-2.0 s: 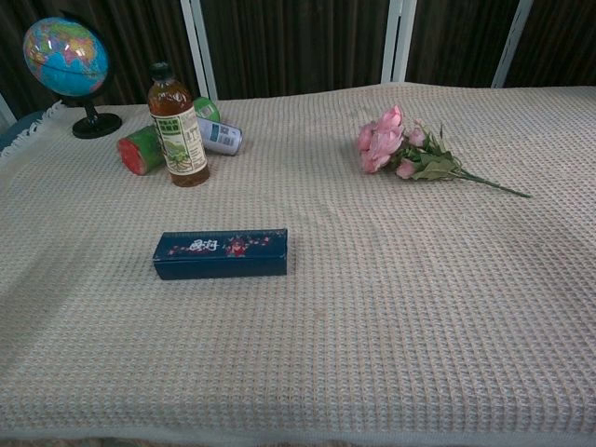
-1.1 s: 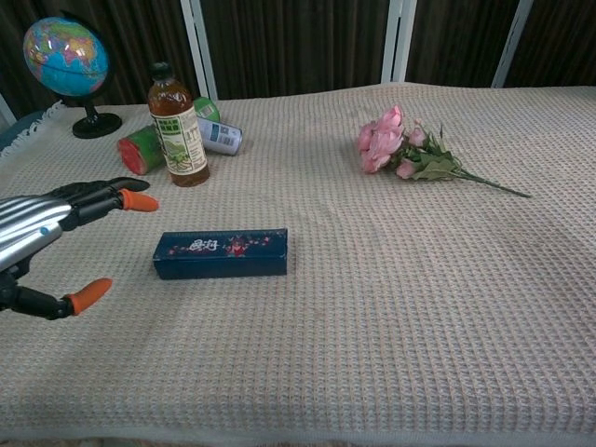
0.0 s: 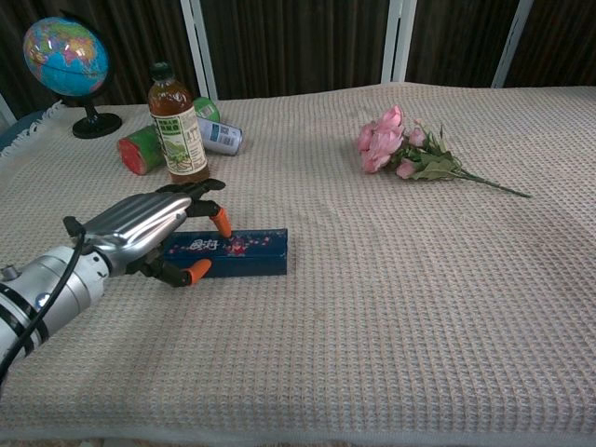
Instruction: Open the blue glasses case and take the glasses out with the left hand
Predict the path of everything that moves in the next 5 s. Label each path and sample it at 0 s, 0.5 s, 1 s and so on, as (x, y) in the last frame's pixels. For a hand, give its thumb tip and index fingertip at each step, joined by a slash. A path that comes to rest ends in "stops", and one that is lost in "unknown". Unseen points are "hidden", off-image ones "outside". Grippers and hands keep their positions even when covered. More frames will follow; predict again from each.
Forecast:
blue glasses case: (222, 253) (223, 252) (223, 250) (219, 241) (220, 243) (221, 244) (217, 250) (196, 278) (189, 317) (223, 345) (262, 356)
thin-framed glasses: hidden hidden hidden hidden hidden hidden hidden hidden (214, 313) (259, 329) (288, 322)
left hand: (210, 262)/(228, 236) (210, 257)/(226, 239) (212, 245)/(229, 234) (212, 206)/(225, 202) (199, 193)/(224, 190) (161, 218)/(189, 232) (153, 241)/(177, 257) (150, 275)/(172, 297) (178, 321)/(204, 341) (238, 341)/(269, 357) (290, 316)/(311, 336)

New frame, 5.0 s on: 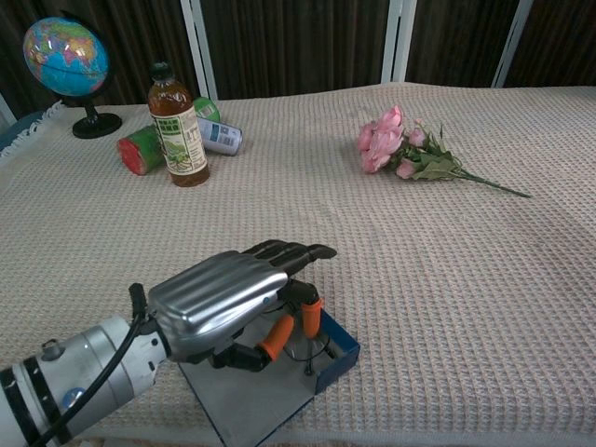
blue glasses case: (262, 356) (277, 332) (288, 296) (291, 284) (291, 284) (291, 284) (290, 285) (288, 286) (285, 286) (280, 270) (274, 251)
thin-framed glasses: (288, 322) (292, 292) (283, 265) (276, 256) (276, 256) (276, 256) (276, 258) (276, 259) (276, 258) (274, 240) (271, 226)
left hand: (290, 316)/(311, 336) (301, 277)/(319, 295) (287, 249)/(312, 251) (279, 241)/(307, 218) (270, 234)/(286, 214) (276, 237)/(290, 220) (279, 239)/(290, 226) (281, 239)/(292, 228) (283, 239)/(295, 229) (283, 220)/(295, 210) (278, 200)/(288, 189)

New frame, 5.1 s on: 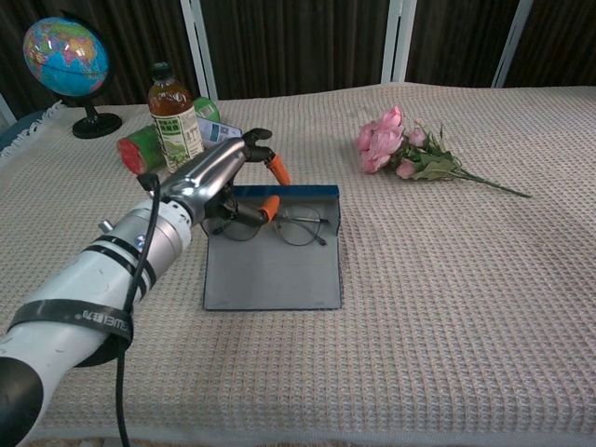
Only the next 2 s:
blue glasses case: (273, 247) (270, 247) (248, 228) (228, 235) (229, 237)
thin-framed glasses: (270, 223) (279, 290) (280, 303) stops
left hand: (277, 197)/(287, 185) (271, 197)/(281, 185) (249, 181)/(261, 170) (225, 199)/(237, 180) (219, 219)/(233, 165)

